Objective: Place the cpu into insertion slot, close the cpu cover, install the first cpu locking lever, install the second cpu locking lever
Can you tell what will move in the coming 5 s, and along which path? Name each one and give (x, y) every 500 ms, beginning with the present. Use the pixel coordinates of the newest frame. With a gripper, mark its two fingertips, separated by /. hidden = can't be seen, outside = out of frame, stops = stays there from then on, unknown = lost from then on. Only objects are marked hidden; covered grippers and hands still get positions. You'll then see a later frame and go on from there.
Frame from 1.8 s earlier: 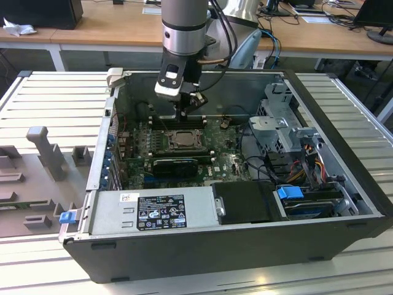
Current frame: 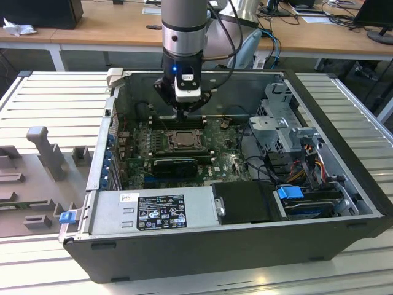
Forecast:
gripper: (182, 128)/(181, 128) (182, 129)/(182, 128) (181, 129)/(181, 129) (181, 129)/(181, 129) (181, 129)/(180, 129) (174, 130)/(174, 130) (164, 131)/(164, 131) (156, 130)/(156, 130) (153, 129)/(152, 129) (150, 127)/(150, 127) (150, 123)/(149, 123)

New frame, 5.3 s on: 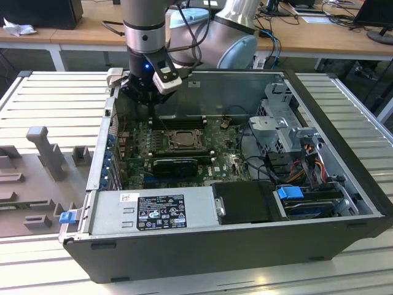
metal cpu locking lever: (161, 121) (169, 121) (180, 125) (181, 125) (181, 125) (181, 125) (182, 127) (182, 127) (183, 129) stops
gripper: (152, 122)/(152, 122) (163, 122)/(163, 122) (176, 123)/(176, 123) (178, 123)/(178, 123) (181, 126)/(181, 126) (183, 128)/(183, 128) (186, 129)/(186, 130) (188, 130)/(188, 130) (188, 132)/(188, 132) stops

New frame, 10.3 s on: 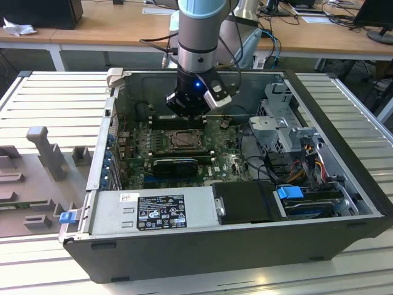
gripper: (190, 133)/(190, 133) (191, 132)/(190, 132) (191, 131)/(190, 131) (191, 133)/(191, 133) (191, 133)/(191, 133) (191, 133)/(191, 134) (192, 135)/(191, 135) (192, 131)/(192, 131) (193, 138)/(193, 138) (193, 145)/(192, 145) (190, 148)/(189, 148)

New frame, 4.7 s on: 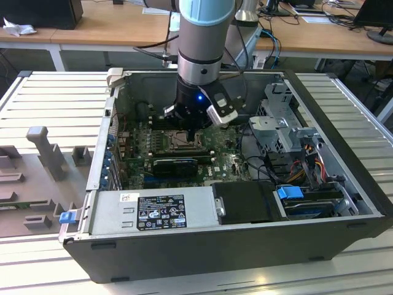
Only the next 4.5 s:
gripper: (191, 147)/(191, 147) (188, 150)/(187, 150) (182, 152)/(182, 152) (180, 155)/(179, 155) (174, 156)/(174, 156) (170, 157)/(170, 157) stops

